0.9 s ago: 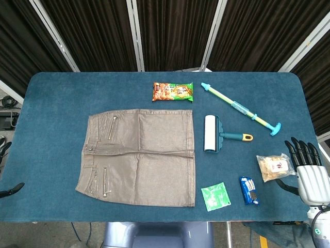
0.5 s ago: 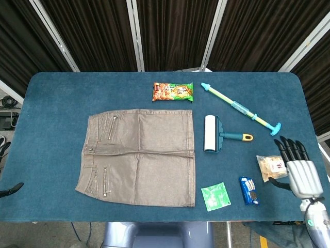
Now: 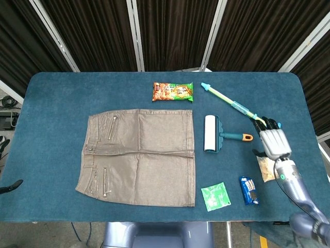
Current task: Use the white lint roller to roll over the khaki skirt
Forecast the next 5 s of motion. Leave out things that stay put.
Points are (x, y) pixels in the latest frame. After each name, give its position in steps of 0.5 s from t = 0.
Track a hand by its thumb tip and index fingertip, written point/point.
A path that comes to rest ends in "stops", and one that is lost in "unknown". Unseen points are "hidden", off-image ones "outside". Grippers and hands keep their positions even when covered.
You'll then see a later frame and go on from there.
white lint roller with teal handle: (220, 134) (220, 134) (219, 134) (219, 131) (218, 127) (191, 150) (171, 172) (169, 177) (188, 162) (186, 165) (164, 188)
right robot hand: (253, 150)/(253, 119) (238, 142)/(233, 119) (232, 140)/(227, 122) (233, 137)/(229, 125) (233, 131)/(229, 120) (207, 144)/(202, 137) (183, 164)/(177, 158) (177, 168)/(173, 163) (196, 155)/(193, 149) (194, 158)/(191, 152) (170, 179)/(167, 174)

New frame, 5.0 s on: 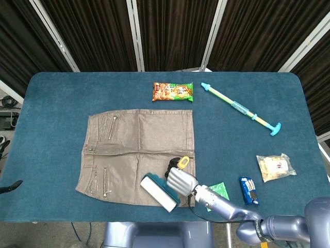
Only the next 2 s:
white lint roller with teal handle: (164, 188) (183, 168) (202, 150) (222, 139) (225, 138)
right robot hand: (170, 179)/(167, 174) (188, 160)/(185, 155) (209, 144)/(207, 138) (230, 139)/(229, 129) (235, 140)/(232, 122)

